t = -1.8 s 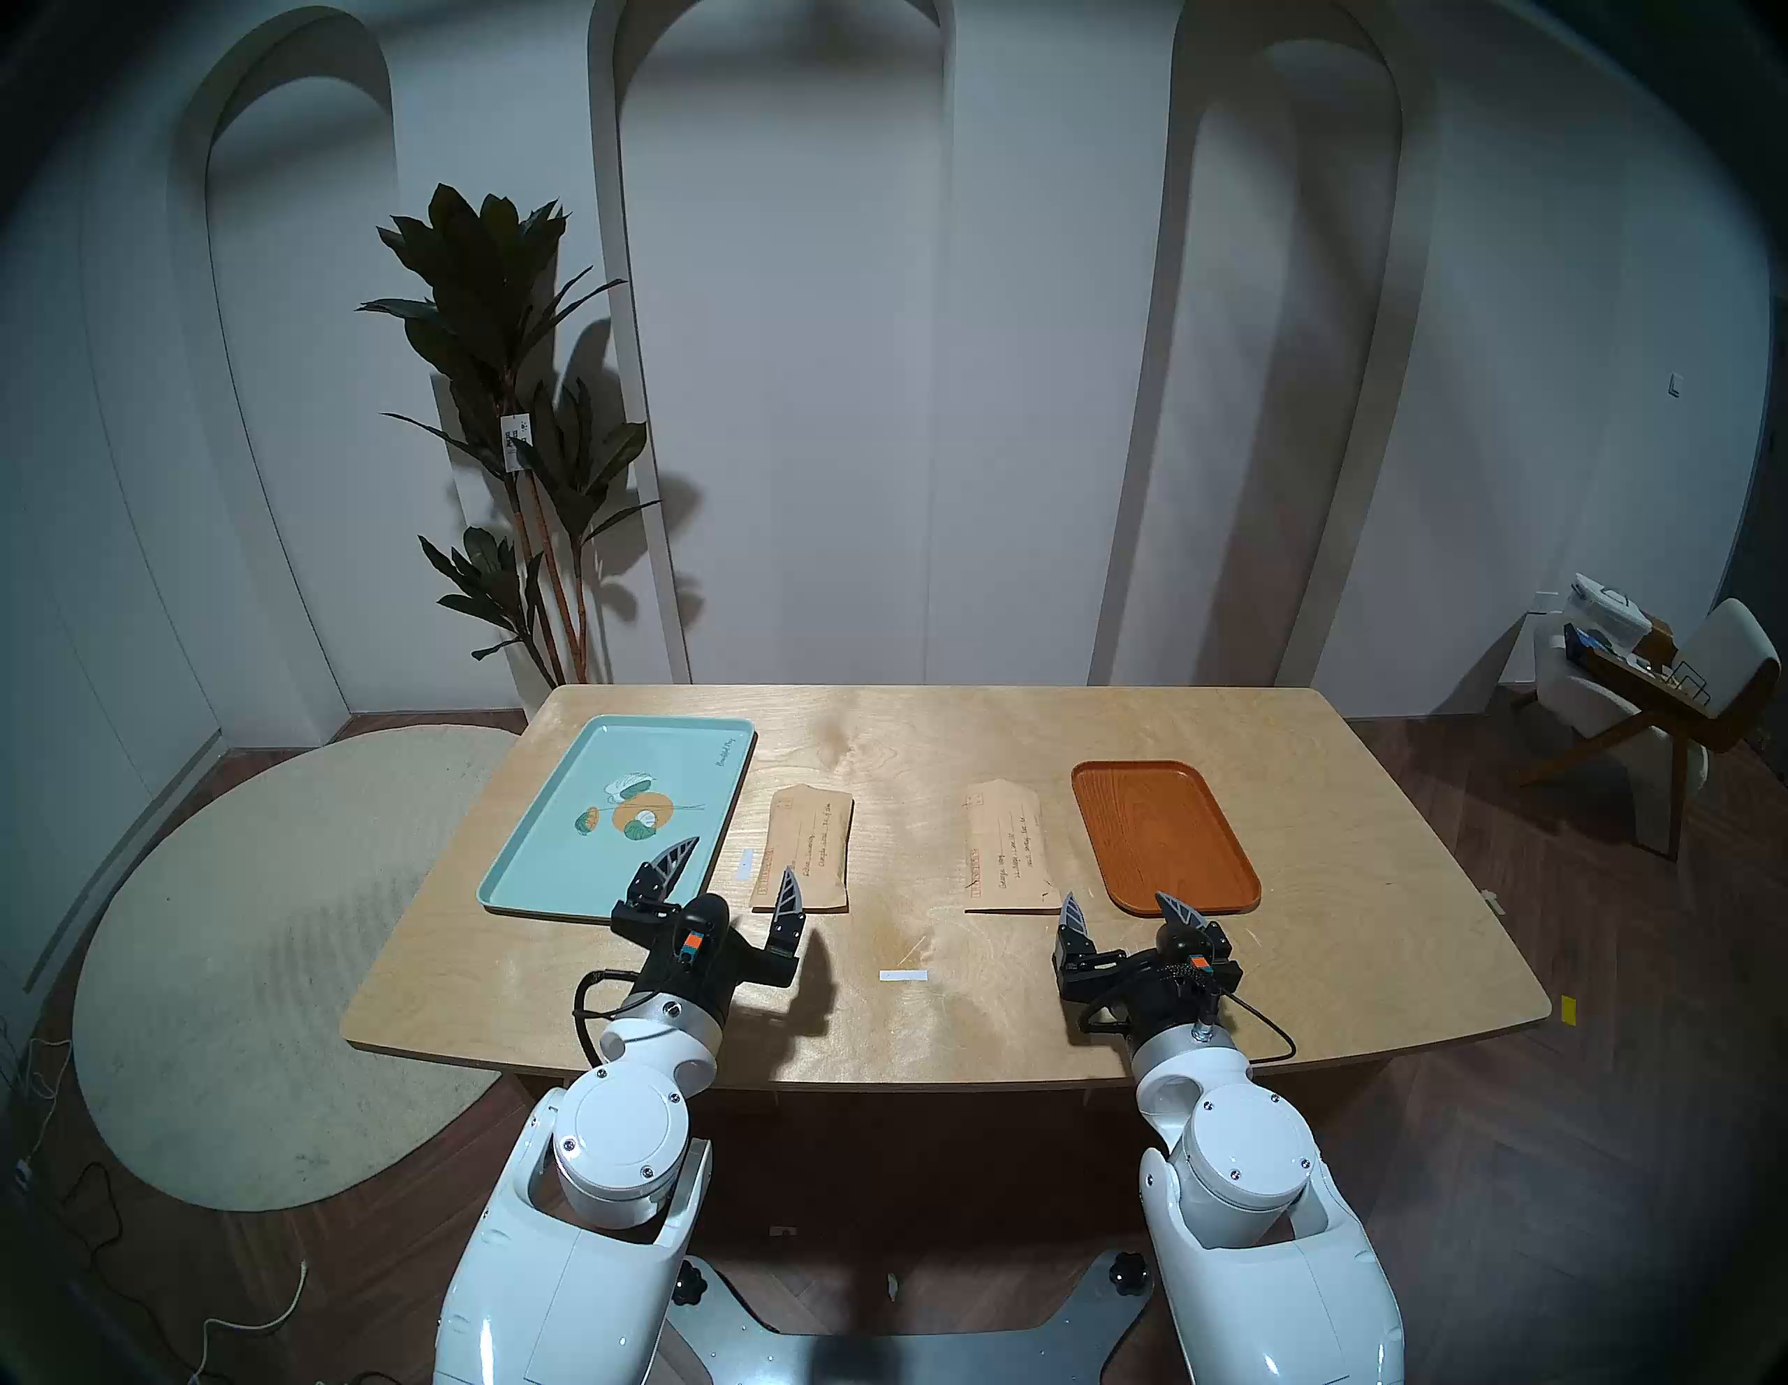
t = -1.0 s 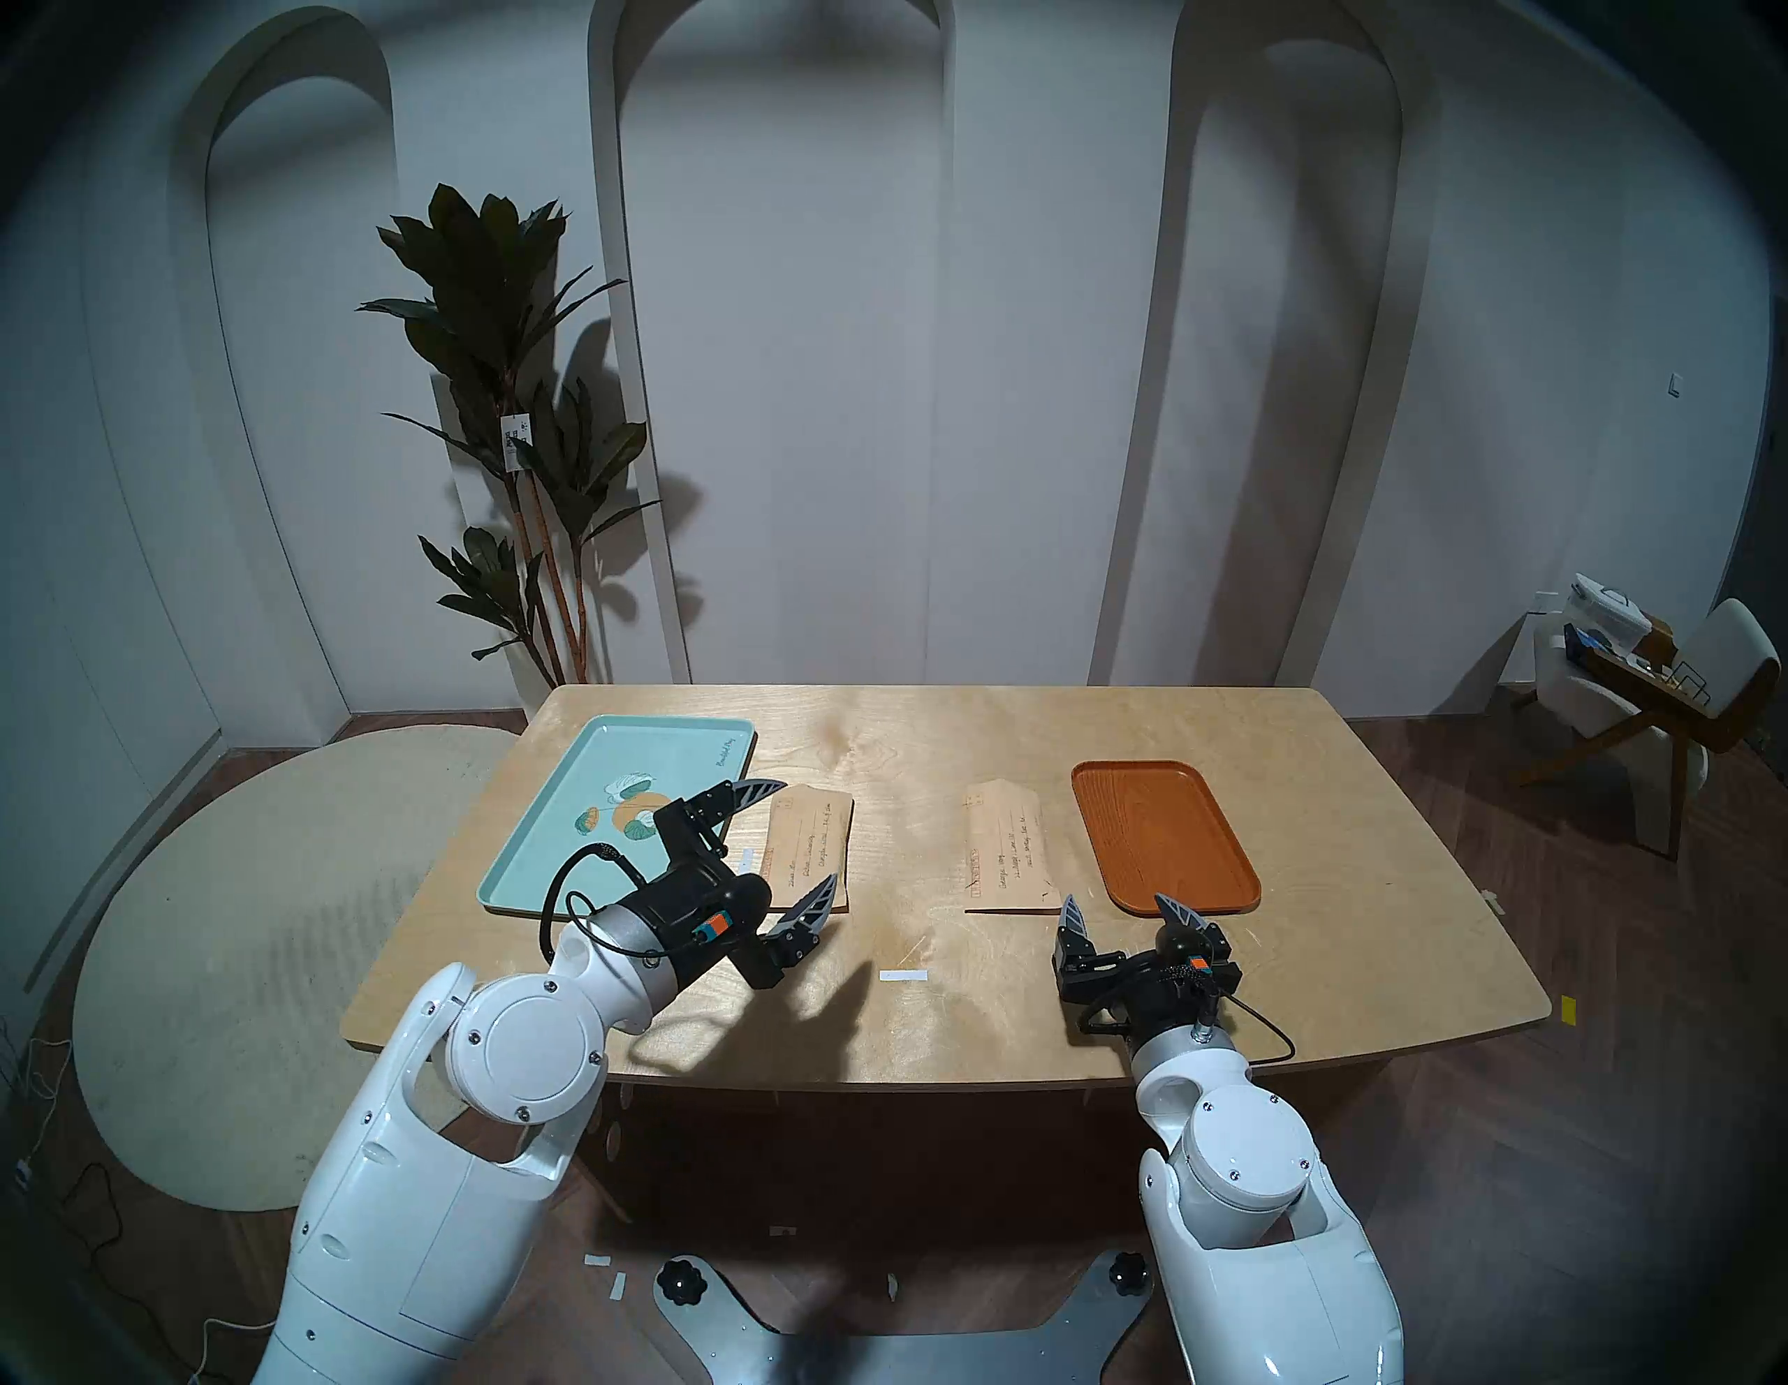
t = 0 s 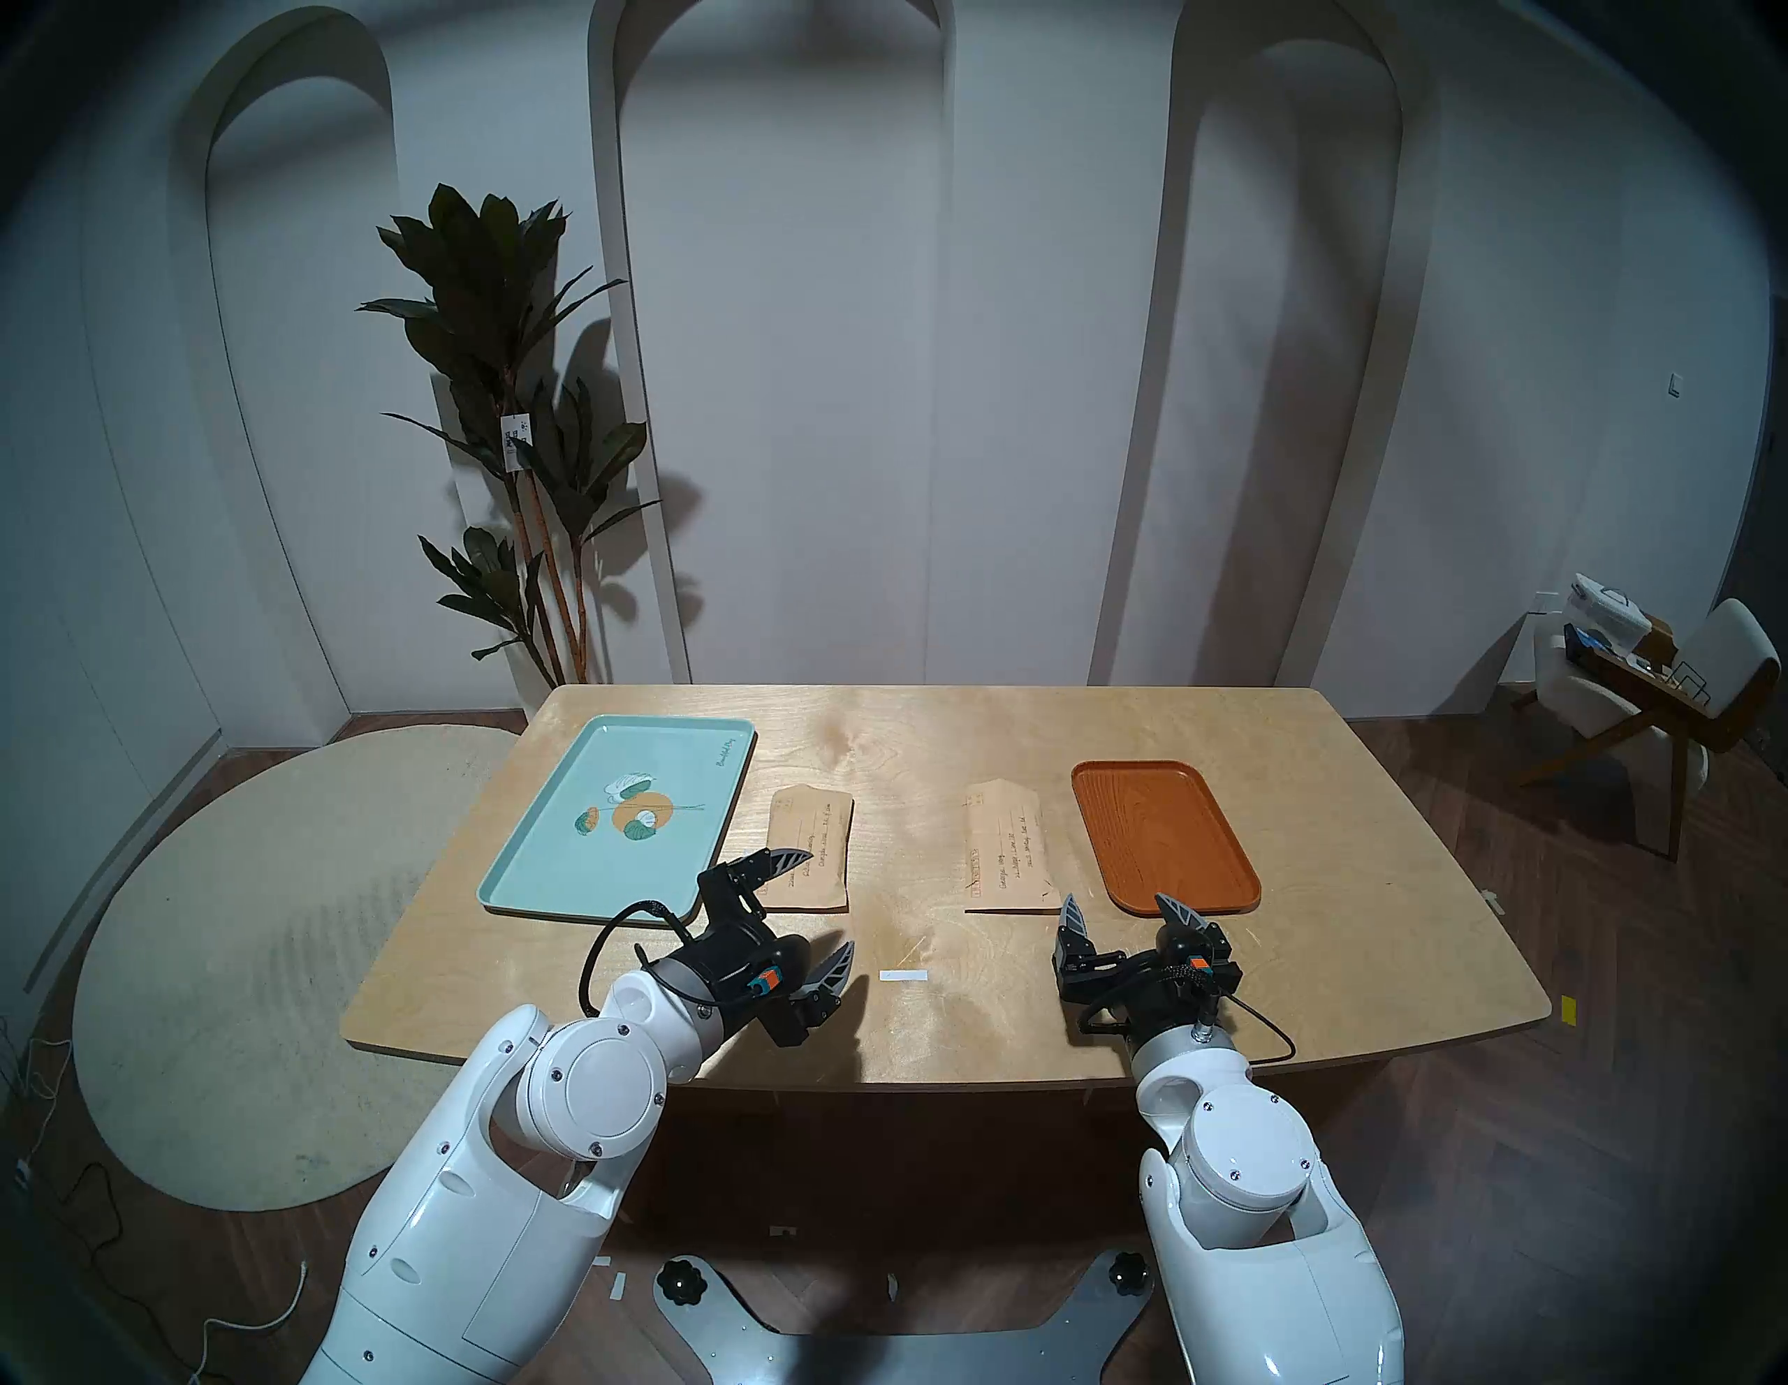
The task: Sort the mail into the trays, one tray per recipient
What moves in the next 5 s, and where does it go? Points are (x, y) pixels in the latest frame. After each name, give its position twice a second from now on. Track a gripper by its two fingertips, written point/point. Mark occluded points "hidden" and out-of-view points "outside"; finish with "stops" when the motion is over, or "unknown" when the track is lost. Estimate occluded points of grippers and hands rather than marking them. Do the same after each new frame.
brown paper envelope: (805, 849) (805, 849) (805, 849) (805, 849) (805, 849) (805, 849) (805, 849) (802, 829) (786, 801) (742, 735) (670, 692)
robot's left gripper: (805, 864)/(844, 944) (820, 883)/(854, 964) (829, 868)/(857, 946) (811, 853)/(833, 933) (808, 867)/(819, 949) (817, 875)/(822, 953) (814, 847)/(816, 920) (793, 829)/(795, 899) (780, 831)/(780, 833) (748, 726)/(749, 728) (661, 687)/(661, 689)

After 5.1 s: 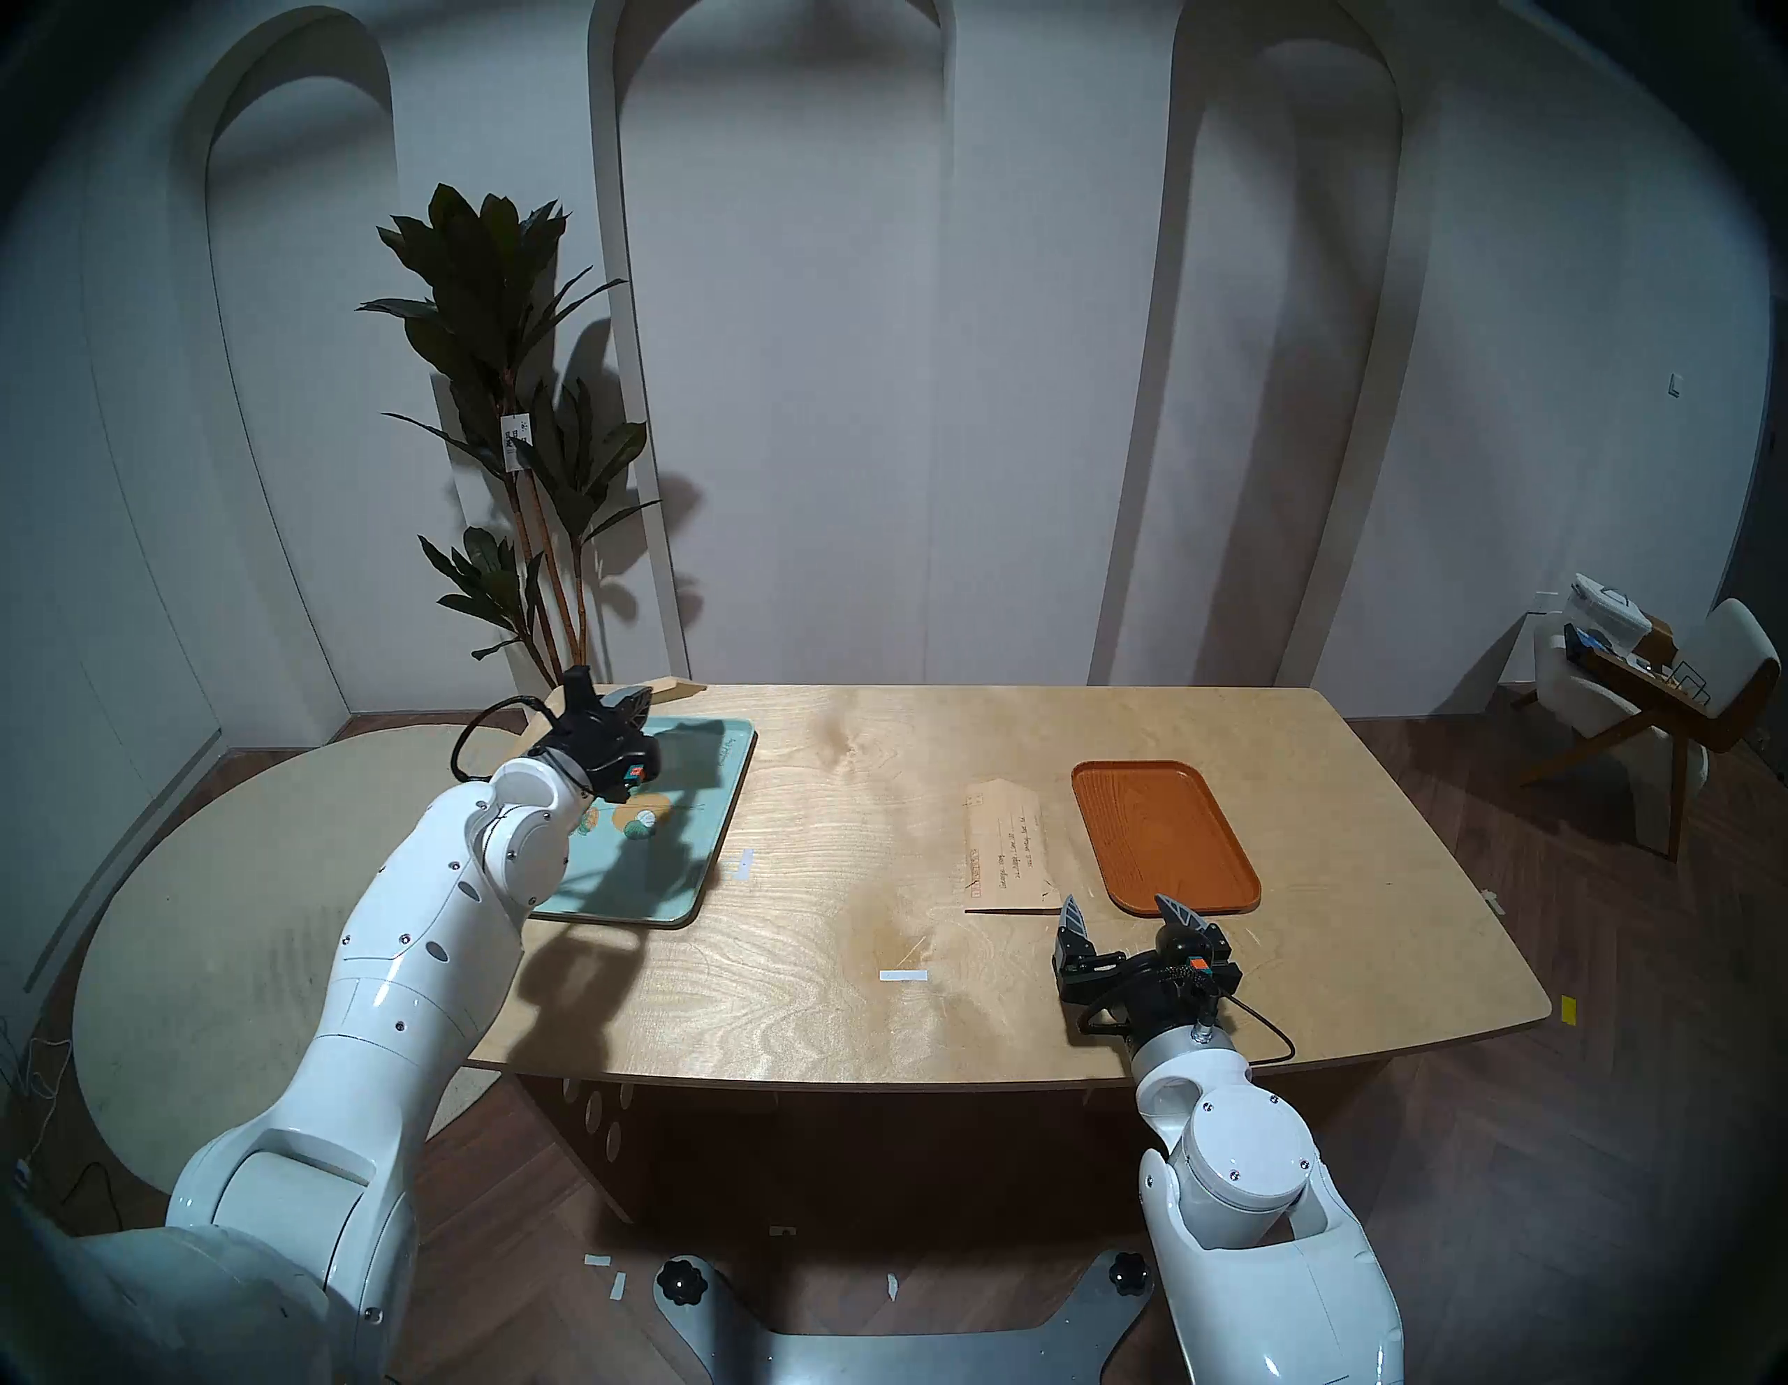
brown paper envelope: (648, 692) (601, 729) (617, 762) (626, 775) (634, 787) stops
robot's left gripper: (634, 692)/(634, 694) (591, 730)/(591, 732) (610, 765)/(611, 766) (624, 779)/(632, 826) (621, 691)/(642, 762) (611, 537)/(677, 605) (566, 493)/(659, 532) (557, 514)/(649, 527) (569, 546)/(653, 548) (576, 573)/(654, 569) (573, 574)/(651, 568)
robot's right gripper: (1144, 893)/(1063, 896) (1144, 893)/(1063, 895) (1145, 893)/(1063, 895) (1144, 893)/(1063, 895) (1143, 896)/(1063, 898) (1142, 900)/(1062, 902) (1141, 897)/(1061, 899) (1131, 846)/(1050, 845) (1134, 842)/(1069, 819) (1111, 869)/(1070, 828) (1088, 915)/(1053, 868)

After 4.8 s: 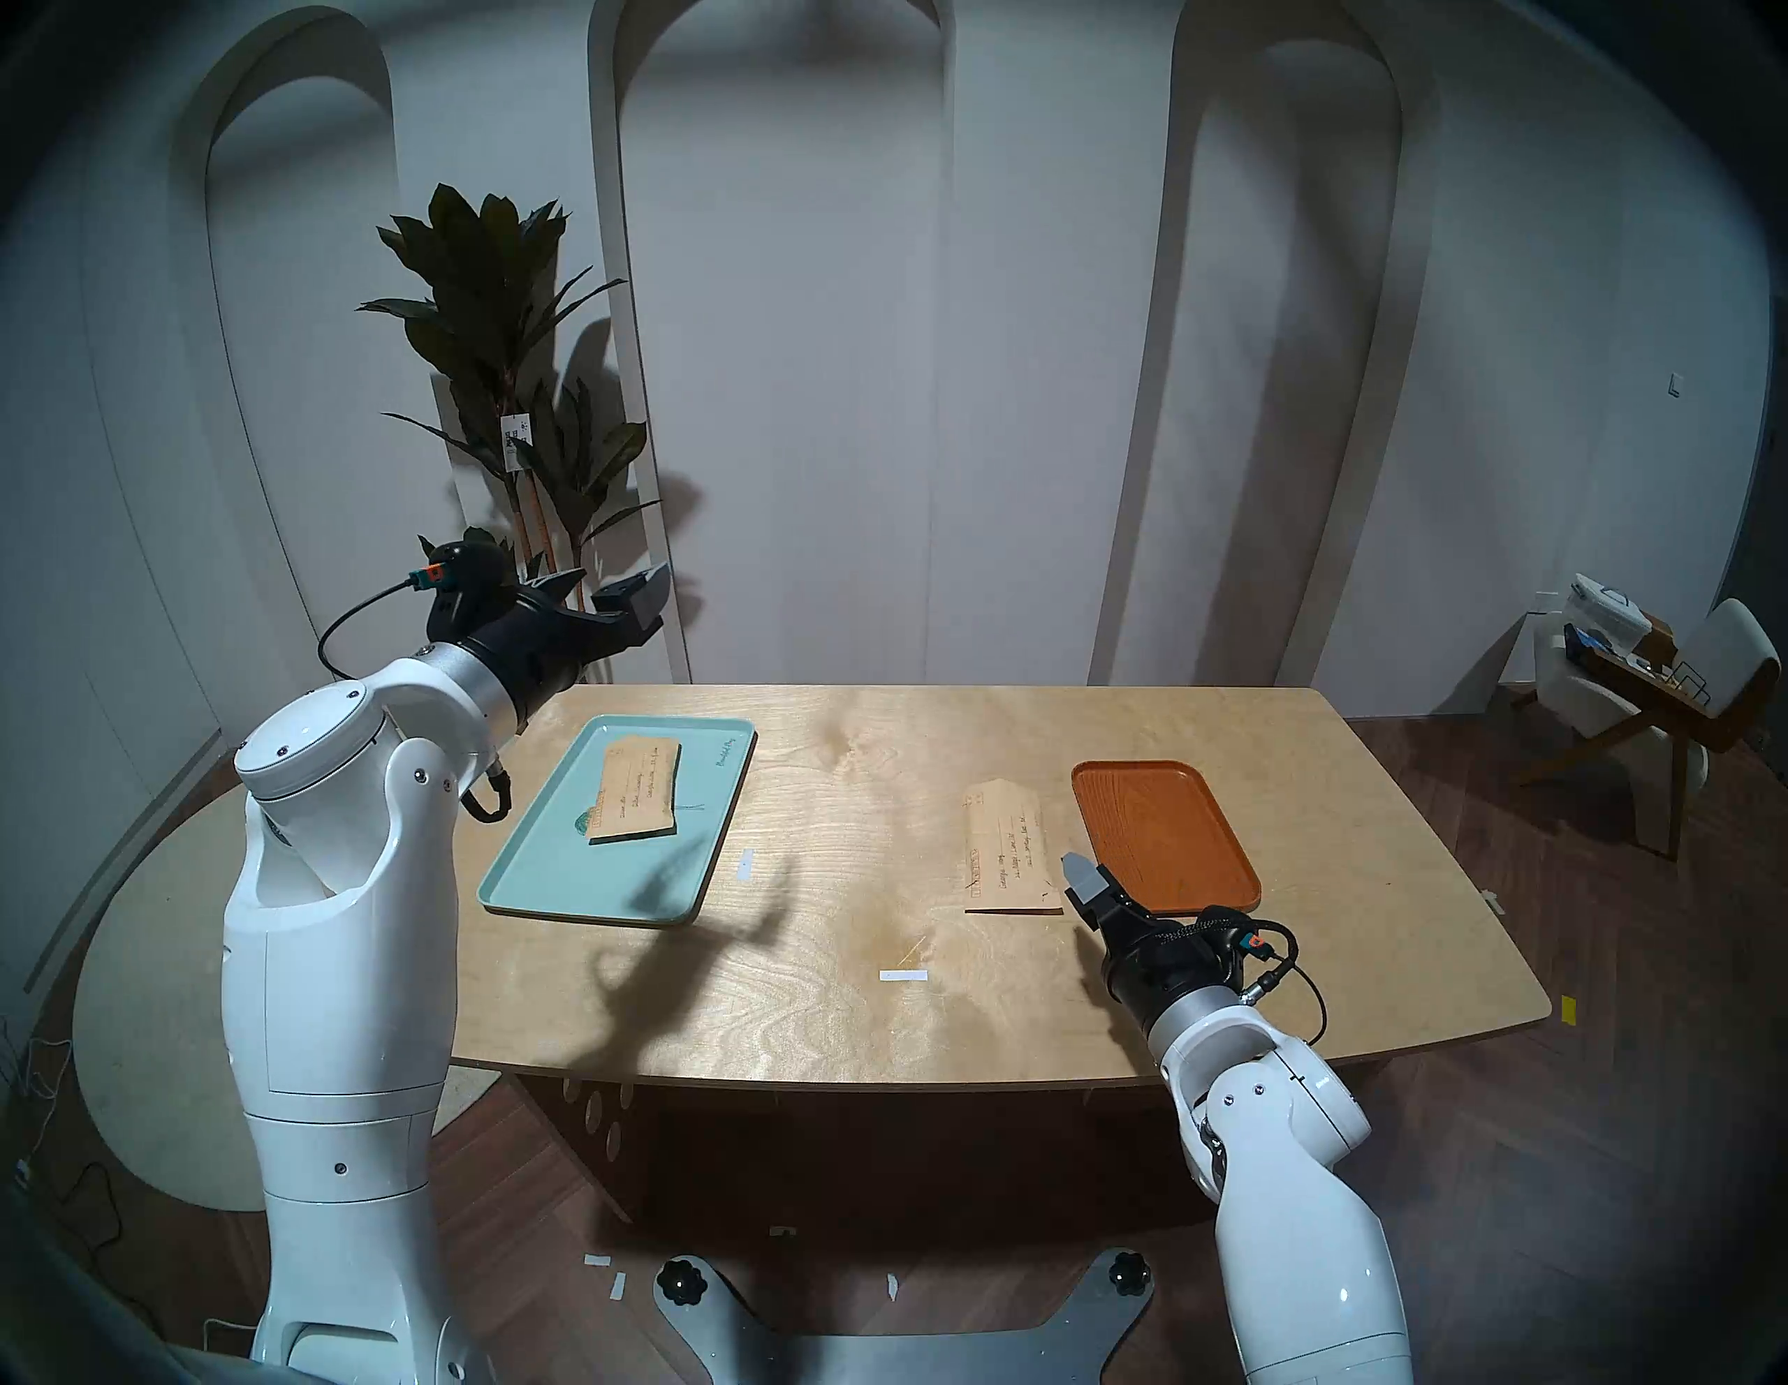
brown paper envelope: (1009, 849) (1009, 849) (1009, 849) (1009, 849) (1009, 849) (1009, 849) (1009, 849) (1000, 838) (1002, 830) (1046, 778) (1103, 736)
robot's right gripper: (1094, 899)/(1058, 854) (1075, 912)/(1040, 864) (1065, 909)/(1035, 859) (1074, 909)/(1055, 852) (1075, 912)/(1060, 853) (1061, 913)/(1042, 852) (1035, 913)/(1015, 847) (1025, 904)/(1006, 838) (1014, 880)/(1014, 877) (1047, 770)/(1046, 768) (1114, 706)/(1113, 704)

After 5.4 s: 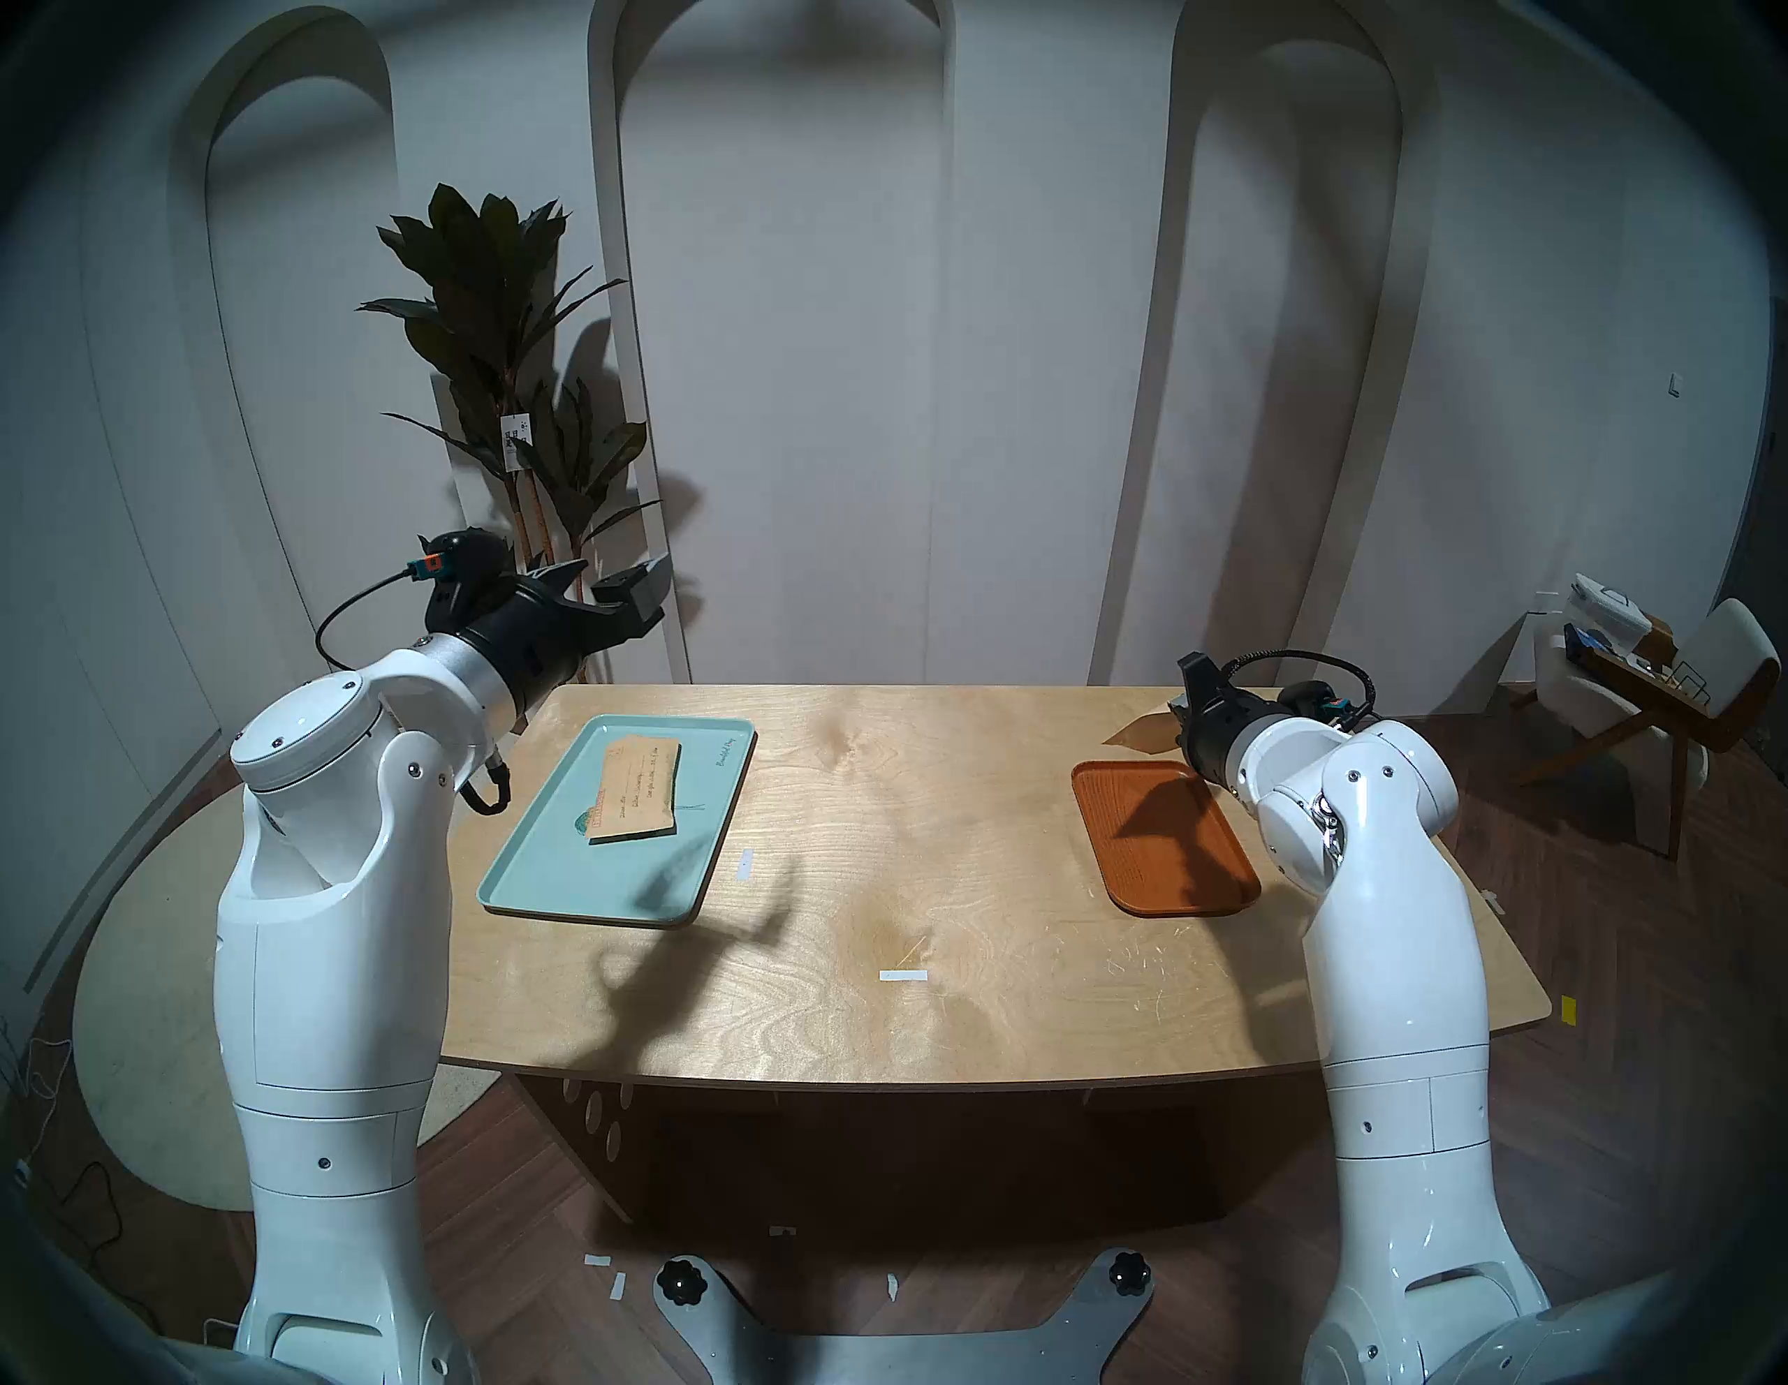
brown paper envelope: (1154, 729) (1140, 757) (1132, 780) (1133, 797) (1134, 814) stops
robot's left gripper: (575, 565)/(654, 560) (574, 564)/(654, 559) (575, 564)/(654, 559) (574, 564)/(654, 558) (574, 564)/(654, 558) (575, 563)/(654, 558) (575, 564)/(654, 558) (575, 564)/(654, 558) (552, 565)/(632, 559) (450, 550)/(532, 541) (439, 532)/(521, 523)
robot's right gripper: (1160, 701)/(1159, 699) (1141, 761)/(1140, 758) (1140, 767)/(1139, 765) (1159, 821)/(1159, 820) (1145, 855)/(1124, 813) (1174, 836)/(1131, 782) (1295, 773)/(1229, 733) (1409, 742)/(1325, 727) (1516, 730)/(1432, 718) (1537, 724)/(1454, 714) (1565, 708)/(1483, 698)

